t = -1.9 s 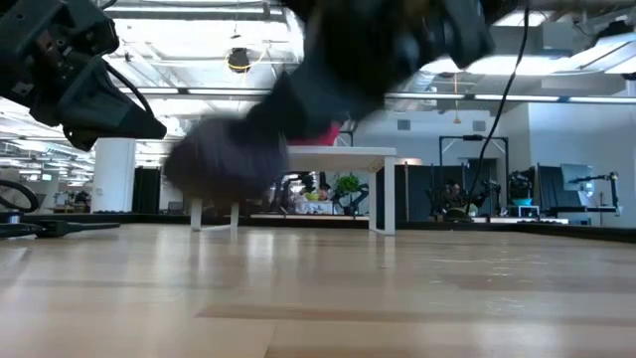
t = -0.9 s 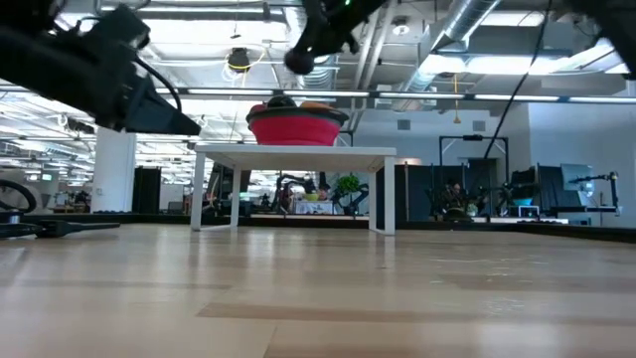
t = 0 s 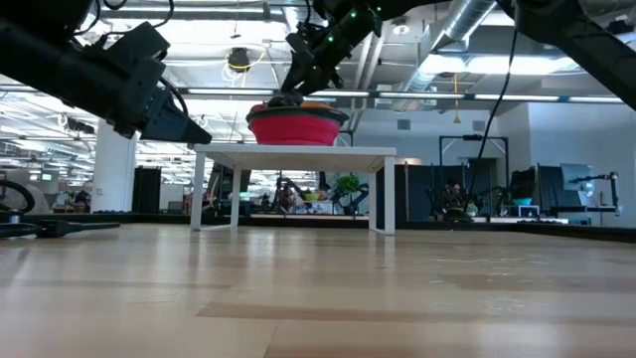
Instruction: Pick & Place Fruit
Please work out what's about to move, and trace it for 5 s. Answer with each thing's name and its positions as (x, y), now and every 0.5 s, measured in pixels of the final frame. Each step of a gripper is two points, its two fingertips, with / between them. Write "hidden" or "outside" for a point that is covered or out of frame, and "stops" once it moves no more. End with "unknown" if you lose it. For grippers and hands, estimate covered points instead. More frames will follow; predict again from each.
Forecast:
robot's left gripper: (211, 139)/(211, 139) (211, 139)/(212, 139) (213, 137)/(213, 137) (213, 137)/(213, 137) (207, 133)/(207, 133) (199, 128)/(199, 128) (207, 132)/(207, 132) (167, 144)/(168, 142) (6, 224)/(19, 220) (10, 221)/(32, 216) (15, 211)/(38, 213)
robot's right gripper: (284, 89)/(295, 96) (283, 88)/(294, 95) (282, 88)/(294, 95) (278, 82)/(290, 89) (318, 61)/(323, 61) (360, 109)/(361, 109) (412, 155)/(412, 155) (432, 146)/(432, 146) (427, 136)/(427, 137) (424, 137)/(424, 138) (421, 133)/(421, 133)

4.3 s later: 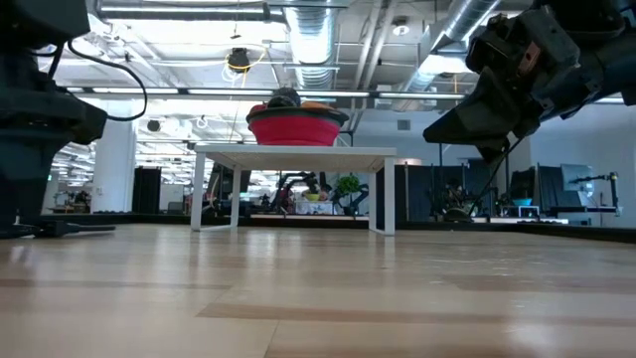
black knife: (46, 230) (50, 230) (54, 230) (86, 207) (225, 86) (282, 86) (293, 119) (290, 130) (287, 141) stops
robot's left gripper: outside/(23, 224) (39, 201)/(60, 192) (11, 228)/(31, 235) (43, 237)/(48, 237) (231, 106)/(231, 94) (288, 87)/(288, 87) (287, 119)/(286, 123) (279, 132)/(280, 136) (282, 129)/(283, 134) (285, 68)/(287, 66) (208, 49)/(204, 40)
robot's right gripper: (424, 137)/(424, 138) (422, 134)/(422, 135) (421, 133)/(421, 134) (421, 133)/(421, 133) (418, 132)/(418, 132) (417, 127)/(417, 127) stops

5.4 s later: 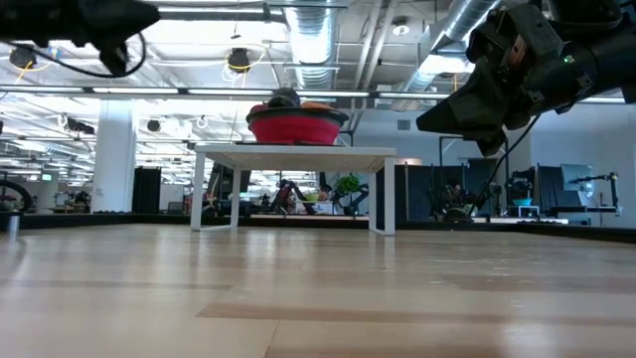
robot's left gripper: (164, 17)/(162, 14) (160, 63)/(160, 63) (171, 77)/(171, 77) (163, 66)/(163, 66) (163, 64)/(163, 64) (156, 28)/(156, 28) (164, 45)/(164, 44) (162, 124)/(161, 124) (158, 123)/(158, 123) (156, 78)/(156, 78) (159, 82)/(159, 82)

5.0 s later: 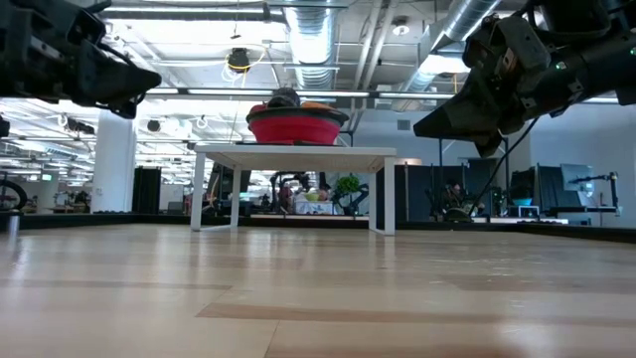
robot's left gripper: (159, 82)/(159, 82) (162, 96)/(162, 96) (163, 105)/(163, 105) (163, 105)/(163, 105) (163, 103)/(163, 103) (164, 102)/(164, 101) stops
robot's right gripper: (413, 132)/(413, 132) (413, 132)/(413, 132) (450, 59)/(450, 60) (499, 53)/(499, 54) (524, 69)/(524, 70) (512, 82)/(512, 82) (513, 87)/(512, 87) stops

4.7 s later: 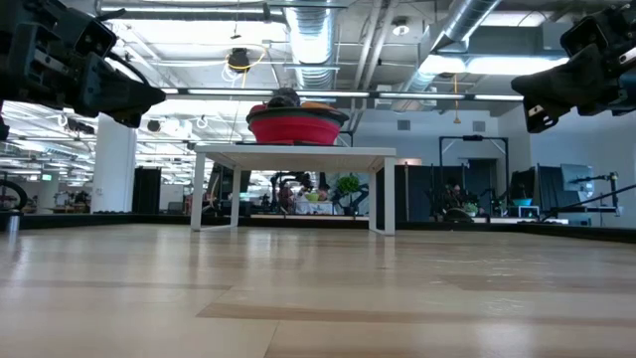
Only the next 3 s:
robot's left gripper: (163, 100)/(163, 100) (163, 90)/(163, 90) (162, 76)/(162, 76) stops

